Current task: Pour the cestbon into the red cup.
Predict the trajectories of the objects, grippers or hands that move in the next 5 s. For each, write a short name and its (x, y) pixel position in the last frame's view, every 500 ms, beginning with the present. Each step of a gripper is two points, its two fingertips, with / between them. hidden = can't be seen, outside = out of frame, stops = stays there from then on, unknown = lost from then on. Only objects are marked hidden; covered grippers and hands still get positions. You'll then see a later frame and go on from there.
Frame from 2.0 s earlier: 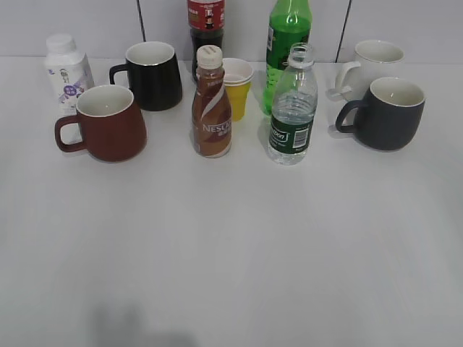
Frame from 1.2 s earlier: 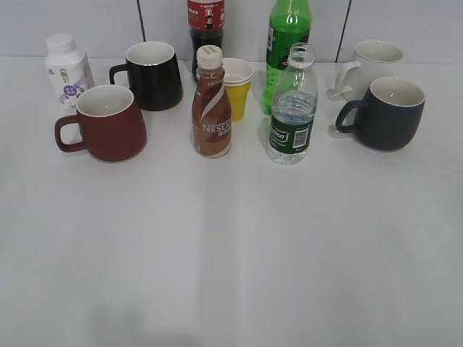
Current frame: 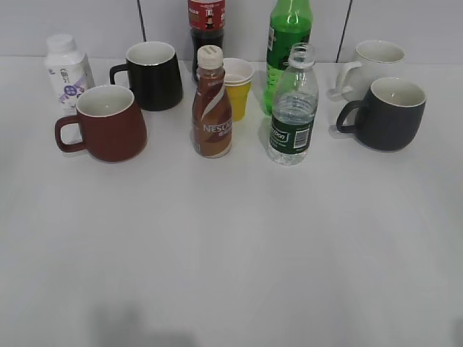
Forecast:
red mug: (107, 123) (107, 123) (107, 123) (107, 123) (107, 123) (107, 123) (107, 123) (108, 122) (110, 121) (115, 114) (98, 99)
robot's left gripper: outside outside outside/(11, 83) outside/(16, 131) (30, 147)/(48, 150) (47, 142)/(65, 144) (56, 137)/(73, 139) (60, 126)/(77, 128) (71, 116)/(84, 117) (87, 115)/(89, 116) (64, 77)/(67, 78)
robot's right gripper: outside outside outside (433, 100)/outside (390, 93)/(428, 82) (386, 97)/(424, 86) (386, 97)/(424, 87) (386, 98)/(424, 87) (385, 99)/(423, 88) (328, 114)/(359, 100) (296, 141)/(325, 128)

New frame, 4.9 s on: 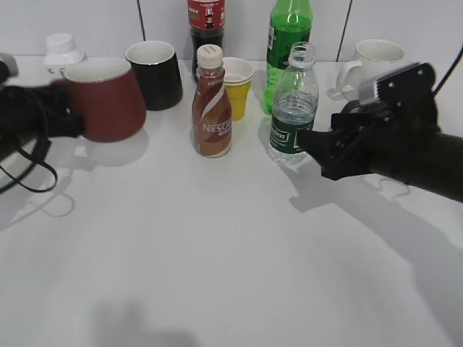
red mug: (102, 100) (87, 93) (131, 126) (149, 140) (149, 140) (149, 140) (150, 141) (168, 149) (206, 168) (238, 182) (244, 180)
clear Cestbon water bottle: (293, 108) (295, 99) (288, 92) (284, 89) (284, 88) (285, 85) (293, 90) (301, 94) (305, 92) (309, 89) (311, 85)
robot's left gripper: (69, 89)/(71, 89) (51, 69)/(54, 70) (111, 93)/(113, 95) (121, 105)/(123, 107) (120, 105)/(123, 107) (120, 105)/(123, 107) (120, 105)/(122, 107) (141, 114)/(143, 116) (185, 148)/(187, 150) (219, 135)/(221, 137) (224, 135)/(226, 137)
robot's right gripper: (301, 138)/(330, 124) (282, 125)/(310, 114) (271, 118)/(297, 107) (266, 123)/(296, 109) (268, 110)/(299, 97) (264, 102)/(292, 90) (266, 102)/(288, 92) (286, 123)/(309, 107) (280, 116)/(296, 81) (285, 113)/(294, 72) (292, 101)/(298, 59)

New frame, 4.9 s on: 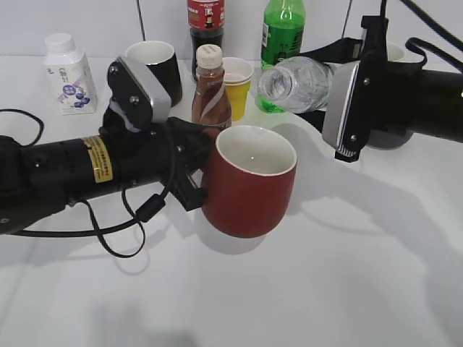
red mug: (244, 180) (243, 179) (243, 178) (245, 177) (247, 181) (248, 188) (247, 194) stops
clear Cestbon water bottle: (311, 85) (309, 87) (306, 89) (301, 86) (298, 85) (296, 85) (296, 84) stops
robot's left gripper: (225, 137)/(227, 140) (222, 138)/(224, 140) (224, 132)/(226, 134) (226, 133)/(228, 135) (229, 133)/(231, 135) (235, 138)/(236, 140) (231, 145)/(233, 147) stops
robot's right gripper: (290, 102)/(298, 61) (294, 100)/(297, 59) (294, 97)/(294, 57) (290, 90)/(290, 50) (289, 86)/(287, 46) (289, 84)/(286, 46) (289, 83)/(285, 45) stops

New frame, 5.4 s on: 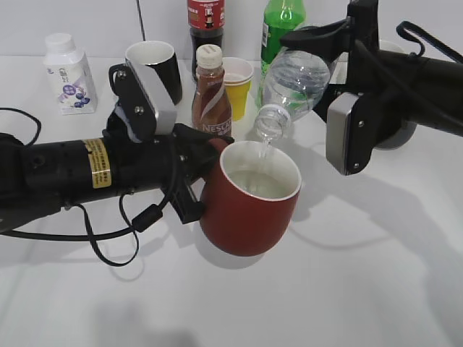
red mug: (247, 197) (247, 186) (247, 185) (238, 173) (228, 160) (208, 144) (146, 117) (112, 105) (124, 113) (128, 117) (129, 121)
clear Cestbon water bottle: (296, 77) (299, 82) (300, 81) (304, 63) (308, 45) (311, 26) (310, 25) (308, 49) (306, 55) (305, 59) (303, 70)
robot's left gripper: (231, 146)/(233, 148) (231, 137)/(233, 139) (231, 136)/(233, 138) (231, 136)/(233, 138) (222, 125)/(224, 127) (191, 110)/(193, 112) (121, 92)/(123, 93) (75, 80)/(77, 81) (100, 99)/(102, 100) (99, 100)/(107, 103) (92, 106)/(106, 111)
robot's right gripper: (288, 81)/(286, 41) (287, 89)/(288, 47) (287, 90)/(289, 48) (287, 90)/(289, 48) (282, 77)/(295, 34) (285, 46)/(312, 17) (284, 39)/(312, 21) (283, 65)/(310, 50) (282, 73)/(308, 58) (283, 78)/(308, 62) (282, 97)/(305, 81)

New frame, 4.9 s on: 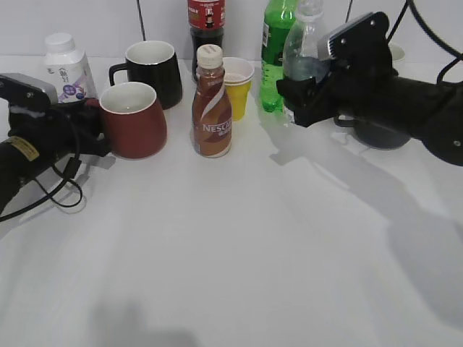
clear Cestbon water bottle: (304, 65) (298, 84) (295, 94) (294, 97) stops
robot's left gripper: (97, 105)/(109, 109) (82, 113)/(95, 118) (69, 112)/(83, 117) (57, 109)/(72, 114) (20, 89)/(36, 90) outside outside stops
robot's right gripper: (283, 87)/(307, 71) (278, 107)/(301, 94) (266, 115)/(295, 99) (272, 125)/(304, 110) (300, 154)/(335, 141) (335, 132)/(375, 119) (361, 125)/(403, 108) outside outside outside outside

